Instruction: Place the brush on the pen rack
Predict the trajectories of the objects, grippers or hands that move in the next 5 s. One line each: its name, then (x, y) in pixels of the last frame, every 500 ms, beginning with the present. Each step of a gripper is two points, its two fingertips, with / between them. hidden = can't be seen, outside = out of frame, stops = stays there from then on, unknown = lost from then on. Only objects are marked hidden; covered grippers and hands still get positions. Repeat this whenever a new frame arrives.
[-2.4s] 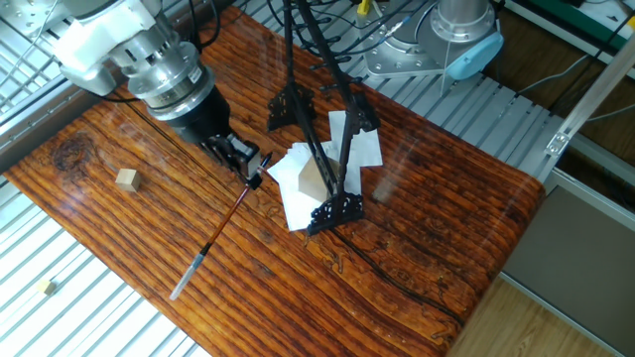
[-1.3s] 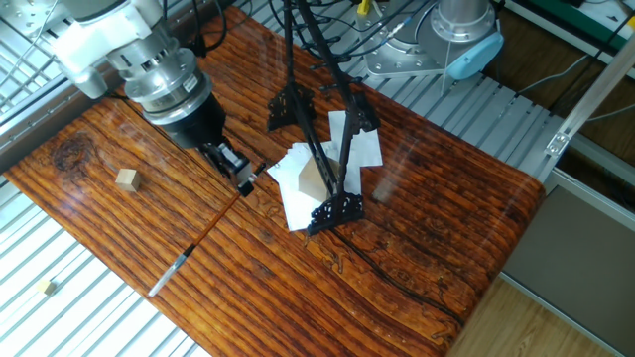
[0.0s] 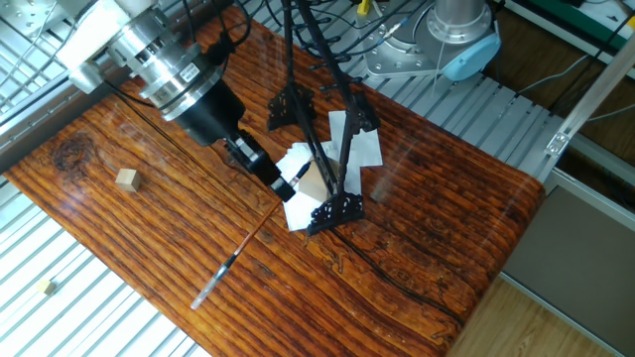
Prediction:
calligraphy brush with clear cap: (251, 235) (257, 230) (265, 223) (270, 217) (277, 208) (279, 206) (281, 204) (282, 204) (280, 206) (276, 214) (275, 221)
gripper: (285, 191)/(285, 191) (293, 184)/(293, 184) (300, 174)/(300, 174) (306, 165)/(306, 164) (312, 156)/(312, 156) (315, 152)/(315, 152) (315, 151)/(315, 151) (314, 151)/(314, 151) (313, 154)/(313, 154) (312, 157)/(311, 157) (309, 168)/(309, 168)

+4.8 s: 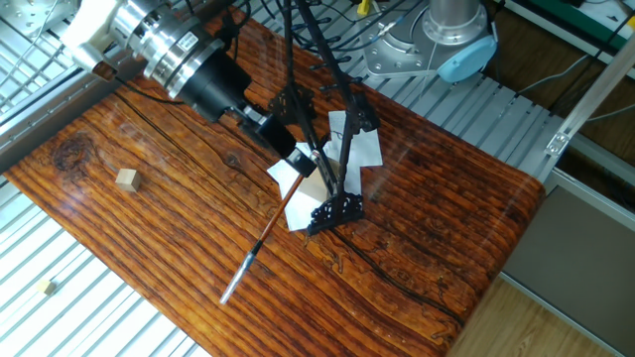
calligraphy brush with clear cap: (274, 220) (277, 223) (284, 219) (293, 212) (297, 205) (292, 203) (285, 202) (268, 203) (252, 210) (237, 218) (220, 219)
gripper: (310, 164)/(309, 164) (311, 167)/(311, 167) (318, 160)/(318, 160) (324, 150)/(324, 151) (328, 140)/(328, 140) (323, 141)/(323, 141) (304, 145)/(304, 145) (278, 149)/(278, 149) (260, 154)/(259, 154) (238, 165)/(238, 165) (217, 165)/(216, 166)

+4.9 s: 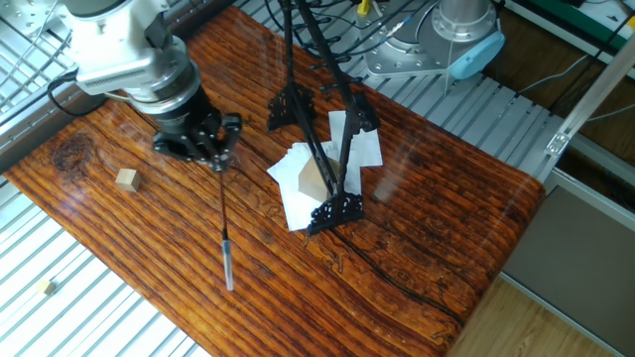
calligraphy brush with clear cap: (224, 219) (205, 217) (200, 214) (210, 201) (205, 194) (190, 192) (184, 191) (192, 187) (202, 181) (207, 172) (215, 160)
gripper: (223, 165)/(222, 165) (192, 168)/(191, 168) (183, 167)/(183, 168) (186, 159)/(186, 159) (176, 153)/(176, 153) (154, 148)/(154, 148) (151, 147)/(150, 147) (159, 140)/(158, 140) (169, 133)/(169, 133) (177, 120)/(176, 120) (190, 102)/(189, 102)

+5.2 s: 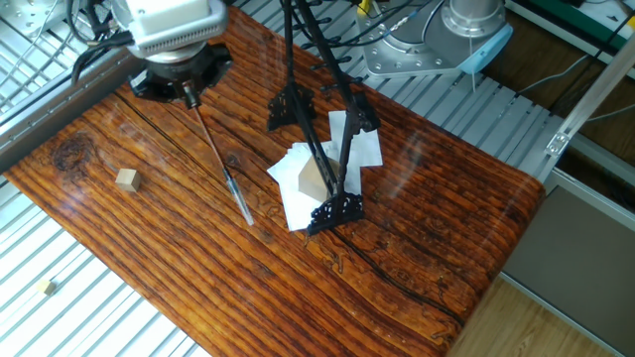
calligraphy brush with clear cap: (218, 155) (231, 146) (241, 145) (248, 144) (249, 145) (248, 150) (235, 174) (223, 195) (212, 215) (202, 231) (195, 236)
gripper: (193, 99)/(192, 99) (208, 89)/(208, 89) (223, 83)/(222, 83) (228, 84)/(227, 84) (230, 85)/(229, 85) (231, 87)/(231, 87) (218, 116)/(217, 116) (194, 148)/(194, 148) (196, 174)/(195, 174) (197, 184)/(197, 184) (193, 185)/(193, 186)

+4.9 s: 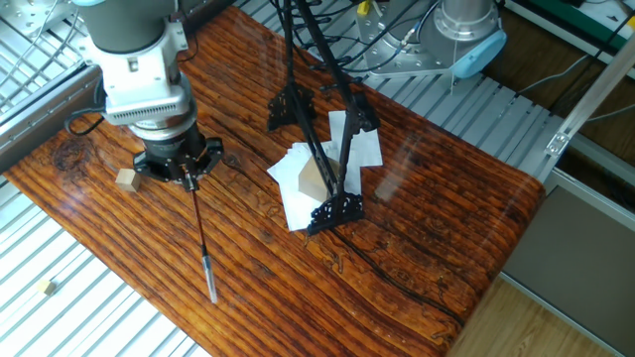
calligraphy brush with clear cap: (200, 233) (173, 248) (197, 248) (222, 248) (231, 249) (227, 252) (224, 254) (218, 257) (205, 260) (205, 257) (208, 251)
gripper: (194, 185)/(193, 186) (163, 197)/(162, 197) (176, 205)/(176, 205) (211, 201)/(211, 202) (227, 206)/(226, 206) (224, 211)/(223, 211) (214, 208)/(213, 209) (209, 208)/(208, 208) (204, 209)/(203, 209) stops

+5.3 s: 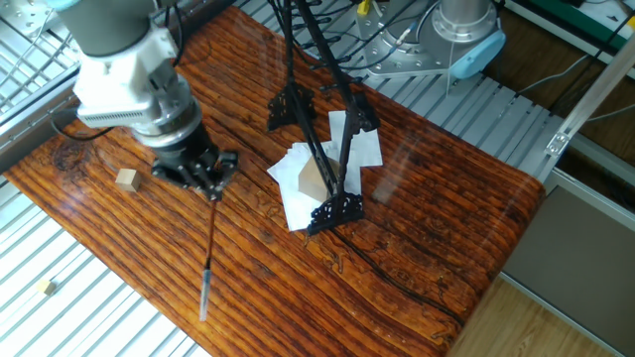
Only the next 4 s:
calligraphy brush with clear cap: (209, 248) (223, 237) (239, 228) (254, 224) (266, 219) (273, 214) (278, 214) (289, 213) (290, 210)
gripper: (216, 196)/(215, 196) (235, 181)/(234, 181) (257, 174)/(257, 174) (277, 170)/(276, 170) (286, 167)/(286, 167) (293, 160)/(293, 160) (302, 157)/(302, 157) (312, 157)/(312, 157) (315, 154)/(315, 154)

